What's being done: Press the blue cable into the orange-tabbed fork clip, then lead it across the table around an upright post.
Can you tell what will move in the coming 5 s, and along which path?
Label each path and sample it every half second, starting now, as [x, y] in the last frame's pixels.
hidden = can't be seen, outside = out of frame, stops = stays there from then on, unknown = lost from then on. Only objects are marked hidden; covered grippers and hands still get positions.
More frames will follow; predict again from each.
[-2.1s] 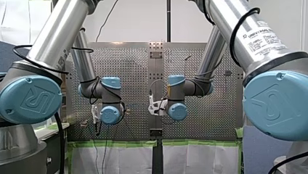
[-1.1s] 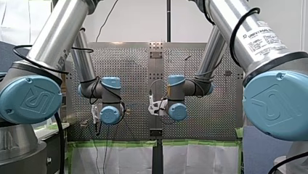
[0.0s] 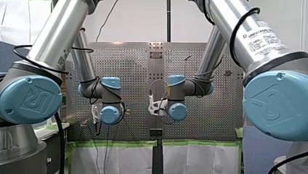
blue cable: [108, 131] [108, 131] [108, 131] [108, 131] [108, 134] [108, 135] [107, 137] [108, 137] [115, 133] [109, 137] [106, 137]
robot's left gripper: [121, 106] [121, 106] [121, 106] [121, 106] [121, 113] [121, 113] [121, 113] [123, 111] [126, 109] [121, 117] [118, 124]
robot's right gripper: [165, 103] [165, 103] [165, 103] [165, 103] [165, 102] [165, 103] [165, 126] [167, 127] [164, 110] [162, 112] [163, 117]

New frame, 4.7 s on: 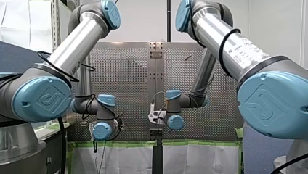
blue cable: [106, 137] [105, 137] [104, 132] [103, 128] [103, 128] [105, 128] [105, 127] [106, 125] [107, 123] [108, 121] [108, 121]
robot's left gripper: [119, 122] [117, 122] [109, 120] [105, 119] [105, 120] [107, 121] [107, 121] [108, 119] [107, 119] [109, 117] [108, 115]
robot's right gripper: [163, 113] [164, 121] [164, 119] [164, 119] [169, 126] [171, 128] [172, 126] [173, 122] [179, 118] stops

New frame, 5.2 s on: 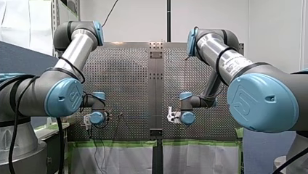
blue cable: [108, 121] [108, 122] [107, 127] stops
robot's left gripper: [107, 116] [107, 122] [107, 128] [110, 121] [110, 115] [113, 116] [115, 117] [115, 117] [119, 114] [124, 110] [128, 116]

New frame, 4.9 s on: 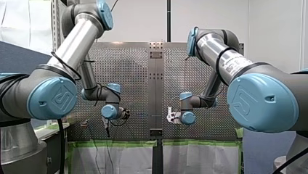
blue cable: [108, 127] [108, 127] [108, 127] [109, 127] [111, 125] [114, 123] [118, 118] [120, 114] [122, 110] [123, 108] [124, 106]
robot's left gripper: [127, 114] [128, 115] [130, 116] [129, 115] [129, 115] [131, 111] [133, 99] [135, 86] [141, 79] [146, 72] [151, 62]
robot's right gripper: [180, 117] [180, 117] [179, 117] [180, 117] [179, 117] [179, 113] [178, 100] [176, 83] [175, 66] [176, 50] [180, 45]

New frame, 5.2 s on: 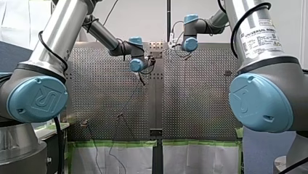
blue cable: [125, 106] [125, 107] [125, 107] [126, 107] [126, 107] [127, 107] [127, 107] [129, 108] [132, 109] [138, 109] [156, 111]
robot's left gripper: [153, 60] [156, 55] [159, 57] [162, 54] [167, 60] [166, 61] [165, 69] [163, 70] stops
robot's right gripper: [182, 45] [187, 46] [191, 46] [196, 46] [202, 50] [205, 58] [205, 66] [204, 76] [204, 82] [205, 87] [207, 93]

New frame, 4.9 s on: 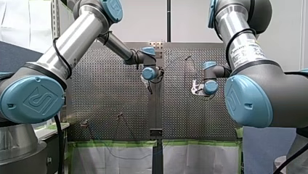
blue cable: [156, 112] [156, 111] [156, 111] [161, 108] [163, 105] [161, 105] [160, 105] [161, 104] [162, 103] [165, 102] [167, 100]
robot's left gripper: [161, 71] [161, 71] [161, 72] [160, 72] [160, 72] [161, 73] [162, 74] [165, 76] [167, 70] [172, 69] [173, 53]
robot's right gripper: [206, 92] [207, 94] [210, 98] [213, 110] [220, 120] [224, 133] [226, 145] stops

